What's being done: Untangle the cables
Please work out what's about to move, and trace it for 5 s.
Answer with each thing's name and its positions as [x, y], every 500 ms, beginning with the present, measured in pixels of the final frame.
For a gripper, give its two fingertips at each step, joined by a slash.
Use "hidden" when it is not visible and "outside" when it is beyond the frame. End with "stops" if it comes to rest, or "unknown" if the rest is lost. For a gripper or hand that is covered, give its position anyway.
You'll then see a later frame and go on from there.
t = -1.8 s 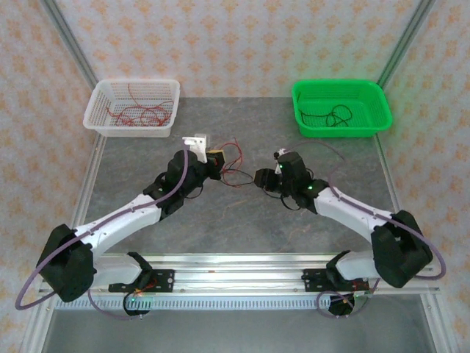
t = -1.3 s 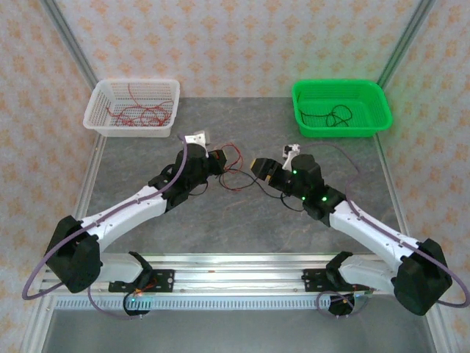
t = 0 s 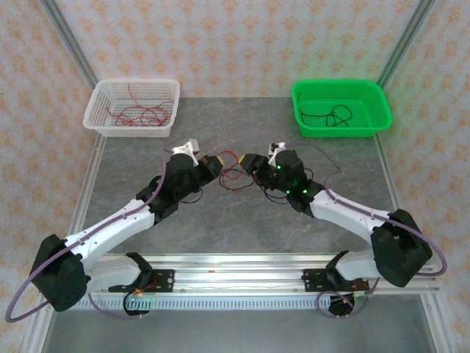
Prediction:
red cable: [231, 169] [237, 162] [244, 154] [250, 147] [248, 142] [244, 141] [241, 141] [233, 139] [224, 137] stops
short black cable: [250, 179] [252, 179] [254, 180] [256, 180] [261, 185] [260, 186] [261, 185] [254, 184] [246, 181] stops
robot's left gripper: [221, 160]/[221, 160] [220, 160]/[220, 160] [208, 160]/[220, 155] [210, 139]/[227, 147] [216, 135]/[236, 153] [231, 135]/[248, 157] [248, 139]/[248, 139] [236, 124]/[236, 124] [232, 121]/[232, 121] stops
robot's right gripper: [240, 160]/[245, 166] [241, 163]/[241, 164] [252, 131]/[253, 131] [255, 120]/[255, 120] [245, 114]/[245, 114] [240, 113]/[240, 113] [236, 117]/[236, 117] [273, 139]/[288, 139] [256, 177]/[268, 180] [246, 189]/[258, 191] [241, 190]/[251, 191]

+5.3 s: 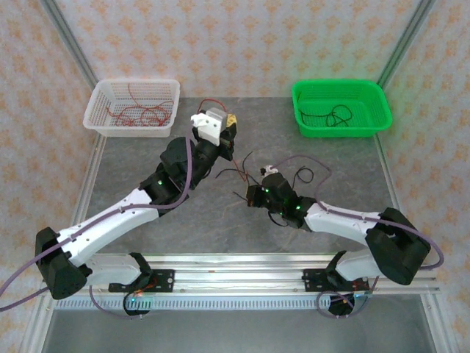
red cable: [228, 136] [209, 114] [161, 89] [141, 77] [131, 74] [133, 91] [140, 112] [141, 114] stops
short black cable: [246, 179] [245, 171] [272, 175] [280, 175] [280, 174] [279, 172] [278, 171] [281, 164] [284, 158] [312, 125] [336, 107]
robot's left gripper: [233, 116]/[233, 116] [205, 88]/[206, 88] [173, 73]/[173, 73] [145, 53]/[145, 53] [125, 46]/[125, 45] [139, 82]/[139, 82] [130, 99]/[136, 94] [125, 106]/[137, 98] [106, 81]/[121, 73] [101, 52]/[128, 40] [110, 70]/[139, 59]
robot's right gripper: [249, 190]/[249, 190] [263, 189]/[263, 189] [276, 192]/[276, 192] [281, 194]/[281, 194] [281, 196]/[281, 196] [277, 197]/[277, 197] [273, 197]/[273, 197] [271, 196]/[271, 196] [275, 176]/[275, 176] [306, 132]/[306, 132] [343, 91]/[343, 92]

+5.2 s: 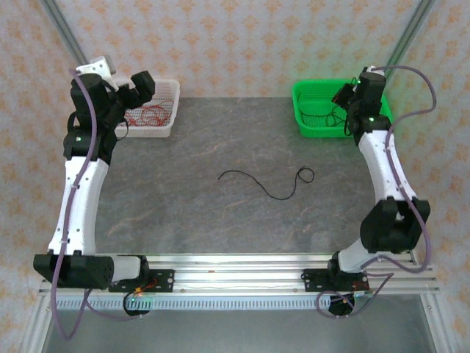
short black cable: [345, 99] [340, 106] [334, 113] stops
long black cable: [273, 182] [273, 182] [273, 182] [273, 182] [273, 182] [273, 182] [273, 182] [273, 182] [272, 183] [267, 184] [256, 184]
robot's left gripper: [117, 85]/[144, 75] [150, 111]/[177, 105] [172, 127]/[198, 123] [185, 139]/[207, 136] [184, 141]/[203, 138] [181, 149]/[199, 145] [181, 153]/[198, 150] [181, 154]/[198, 151] [179, 157]/[197, 153] [178, 158]/[195, 153] [184, 160]/[200, 157]
robot's right gripper: [347, 89]/[347, 89] [336, 92]/[336, 93] [322, 107]/[328, 112] [328, 100]/[339, 108] [326, 115]/[340, 121] [311, 170]/[323, 165] [299, 186]/[308, 178] [300, 185]/[308, 177] [300, 186]/[304, 182] [299, 183]/[299, 183] [273, 183]/[273, 183]

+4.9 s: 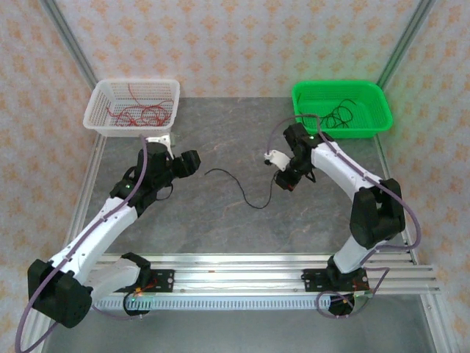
long black cable: [256, 185] [257, 177] [258, 170] [260, 162] [264, 148] [285, 125] [321, 100] [339, 72] [346, 63] [337, 83] [331, 99]
robot's left gripper: [180, 159]/[196, 155] [229, 179]/[245, 188] [237, 174]/[255, 185] [222, 140]/[240, 146] [232, 155]/[248, 162] [228, 163]/[244, 169] [210, 153]/[234, 162] [191, 156]/[217, 164] [185, 157]/[211, 164] [177, 153]/[204, 157] [176, 154]/[204, 158]
robot's right gripper: [280, 185]/[280, 185] [269, 175]/[269, 175] [267, 172]/[268, 172] [267, 184]/[267, 184] [269, 149]/[270, 149] [295, 104]/[295, 104] [348, 44]/[348, 44] outside [363, 9]/[363, 9] [333, 69]/[333, 69] [323, 105]/[323, 105]

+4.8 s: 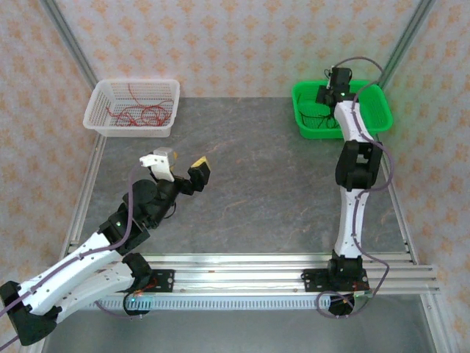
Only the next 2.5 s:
long black cable: [332, 96] [329, 104] stops
robot's left gripper: [176, 154]/[204, 157] [175, 155]/[203, 158] [167, 156]/[196, 156] [113, 158]/[141, 142] [108, 188]/[131, 171] [124, 172]/[150, 163]
robot's right gripper: [327, 94]/[327, 94] [320, 106]/[324, 107] [318, 95]/[330, 99] [329, 98]/[355, 105] [328, 155]/[353, 162] [320, 172]/[344, 178]

